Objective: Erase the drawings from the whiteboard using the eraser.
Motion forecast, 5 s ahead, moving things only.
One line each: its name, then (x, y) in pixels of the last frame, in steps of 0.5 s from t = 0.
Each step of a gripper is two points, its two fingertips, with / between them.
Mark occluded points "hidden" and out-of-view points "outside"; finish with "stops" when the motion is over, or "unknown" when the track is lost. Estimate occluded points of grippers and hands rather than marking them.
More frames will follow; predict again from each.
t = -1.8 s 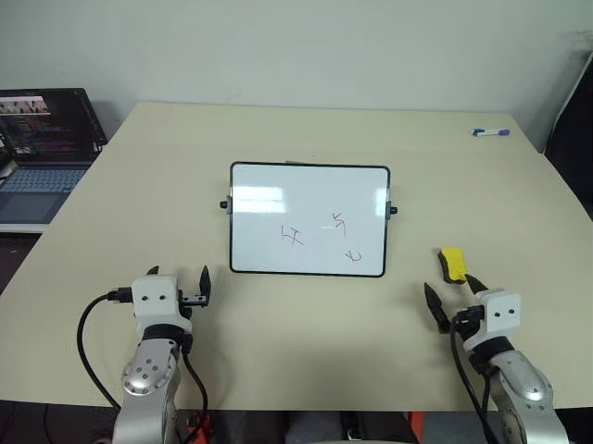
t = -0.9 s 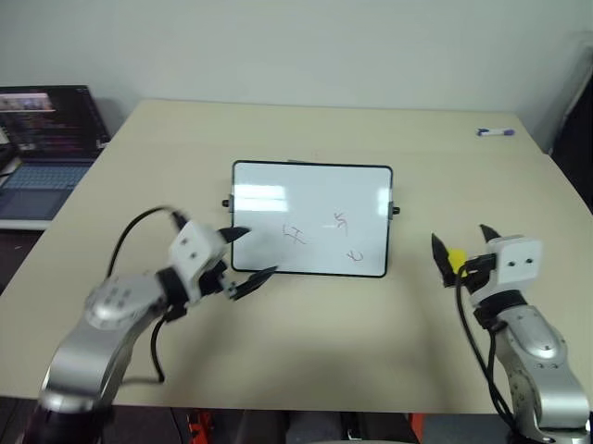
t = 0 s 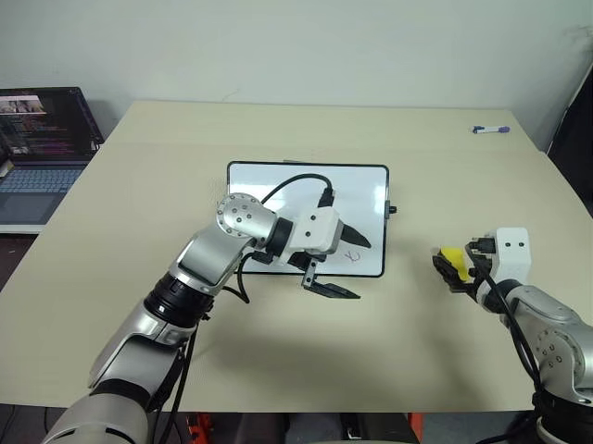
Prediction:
yellow and black eraser: (452, 265) (452, 264) (441, 261) (390, 237) (359, 220) (355, 214) (351, 209) (353, 209) (358, 220) (373, 258) (378, 271)
left gripper: (372, 247)/(360, 297) (374, 250)/(364, 300) (345, 246)/(350, 292) (294, 248)/(314, 284) (276, 254)/(300, 286) (283, 259)/(306, 293) (290, 264)/(311, 300) (291, 266)/(312, 303) (285, 266)/(306, 303) (273, 273)/(293, 311) (275, 284)/(290, 324)
right gripper: (433, 256)/(475, 243) (436, 253)/(466, 248) (425, 251)/(451, 253) (379, 238)/(397, 230) (352, 227)/(364, 211) (350, 221)/(360, 205) (347, 215)/(356, 200) (350, 215)/(358, 199) (351, 226)/(363, 210) (361, 265)/(378, 248) (370, 279)/(382, 261)

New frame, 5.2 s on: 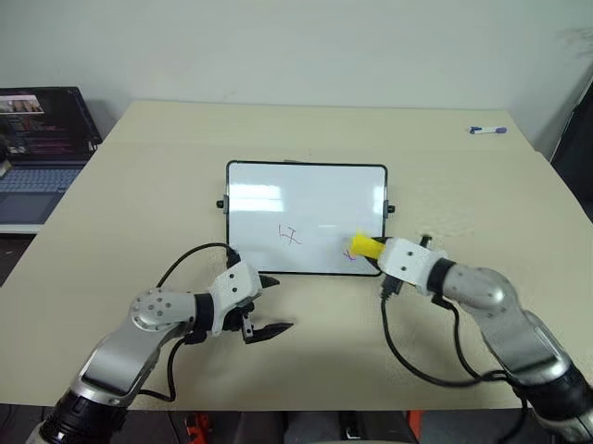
yellow and black eraser: (368, 248) (361, 253) (368, 263) (361, 247) (361, 245) (356, 268) (345, 268) (327, 250) (304, 232) (296, 224) (286, 216)
left gripper: (280, 282)/(294, 324) (284, 281)/(298, 322) (285, 282)/(298, 323) (285, 283)/(298, 324) (284, 285)/(298, 326) (251, 268)/(273, 302) (227, 272)/(253, 302) (231, 271)/(255, 304) (236, 272)/(258, 306) (240, 262)/(262, 295) (240, 266)/(262, 300)
right gripper: (362, 255)/(372, 238) (356, 259)/(363, 243) (362, 270)/(365, 253) (356, 253)/(361, 237) (357, 253)/(366, 236) (347, 279)/(360, 259) (336, 279)/(349, 260) (321, 258)/(330, 241) (301, 237)/(305, 221) (293, 229)/(296, 213) (284, 223)/(286, 206)

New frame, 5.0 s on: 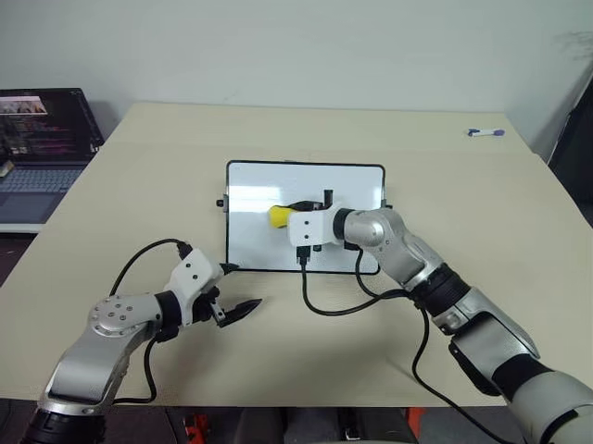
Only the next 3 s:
yellow and black eraser: (286, 216) (337, 213) (405, 215) (429, 262) (447, 262) (442, 263) (448, 265)
left gripper: (240, 266)/(262, 300) (264, 253)/(283, 291) (304, 236)/(318, 280) (397, 242)/(397, 292) (395, 252)/(391, 298) (347, 219)/(361, 259) (196, 252)/(238, 258)
right gripper: (284, 223)/(286, 206) (329, 220)/(341, 205) (392, 220)/(415, 210) (414, 253)/(441, 256) (434, 250)/(459, 249) (416, 243)/(458, 241) (423, 277)/(469, 275)

